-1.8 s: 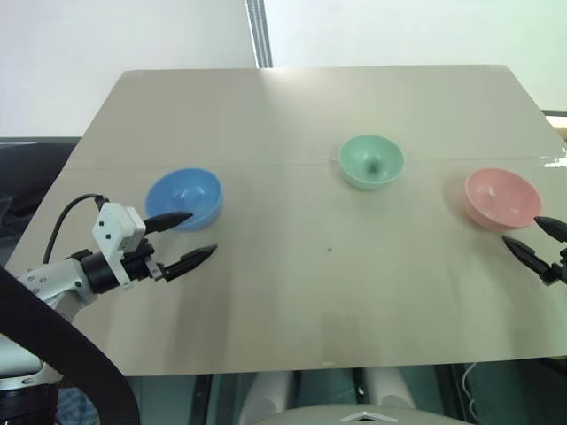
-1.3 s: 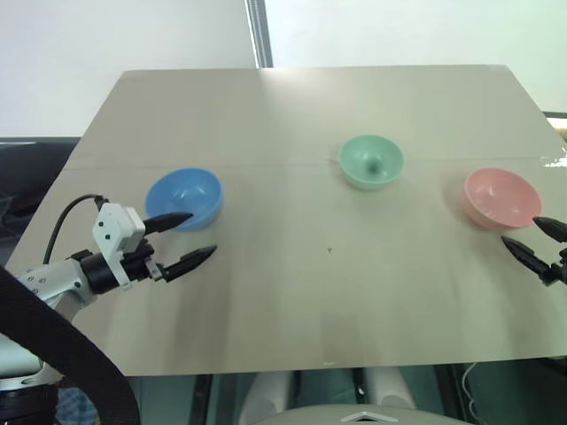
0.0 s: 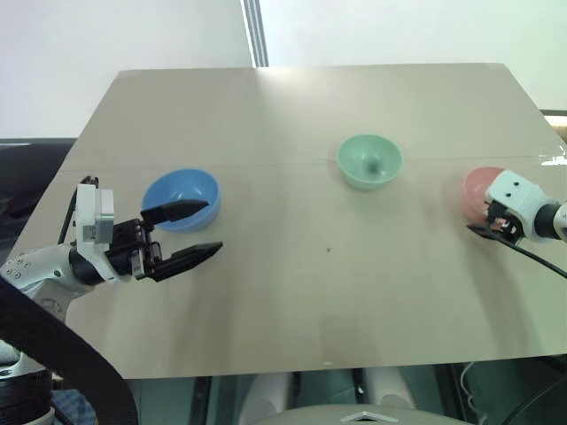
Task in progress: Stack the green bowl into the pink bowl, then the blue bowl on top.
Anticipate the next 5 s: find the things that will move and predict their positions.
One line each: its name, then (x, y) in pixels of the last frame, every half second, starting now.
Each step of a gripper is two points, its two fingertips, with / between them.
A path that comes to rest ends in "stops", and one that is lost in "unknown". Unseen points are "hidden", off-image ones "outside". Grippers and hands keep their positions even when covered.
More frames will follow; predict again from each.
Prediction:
pink bowl: (502, 199) (497, 199) (406, 217) (357, 231) (351, 233) (348, 233) (347, 233) (345, 233) (344, 233) (348, 233) (352, 233)
green bowl: (371, 162) (371, 162) (371, 162) (371, 162) (371, 162) (368, 161) (367, 160) (366, 160) (366, 154) (362, 186) (357, 221)
right gripper: (486, 203)/(466, 226) (476, 216)/(467, 226) (400, 244)/(392, 255) (355, 248)/(353, 271) (362, 214)/(357, 251) (420, 166)/(404, 195) (392, 154)/(379, 182) (368, 176)/(361, 191) (363, 180)/(357, 188) (361, 208)/(363, 216) (361, 232)/(371, 249)

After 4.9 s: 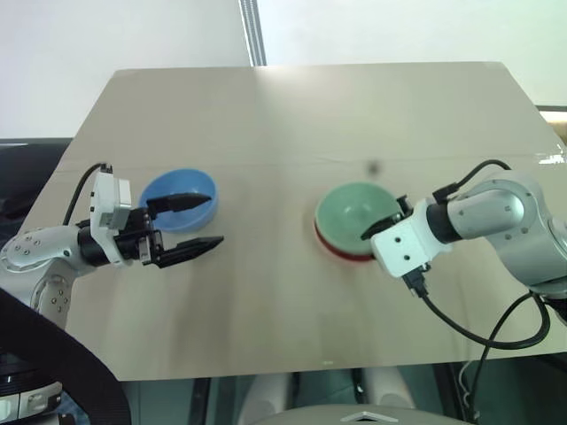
green bowl: (358, 219) (353, 230) (353, 230) (353, 230) (353, 230) (353, 230) (355, 228) stops
blue bowl: (180, 200) (180, 200) (183, 199) (180, 200) (179, 199) (175, 200) (214, 175) (261, 161) (327, 180) (361, 166) (357, 189)
left gripper: (213, 197)/(224, 237) (214, 199)/(225, 238) (203, 204)/(217, 241) (172, 201)/(193, 234) (160, 207)/(181, 236) (169, 213)/(182, 233) (208, 199)/(217, 210) (250, 189)/(255, 195) (304, 193)/(300, 206) (341, 184)/(332, 192) (338, 203)/(326, 207)
right gripper: (361, 237)/(369, 247) (364, 210)/(379, 258) (428, 161)/(421, 210) (456, 201)/(449, 243) (457, 195)/(449, 240) (454, 187)/(448, 240) (455, 185)/(449, 238) stops

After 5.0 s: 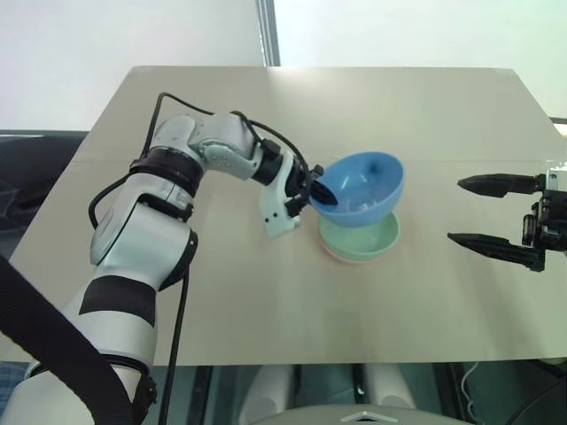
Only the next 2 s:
blue bowl: (357, 189) (357, 215) (352, 214) (349, 213) (354, 213)
left gripper: (338, 203)/(326, 207) (352, 184)/(326, 208) (308, 152)/(293, 192) (215, 158)/(221, 197) (187, 180)/(197, 218)

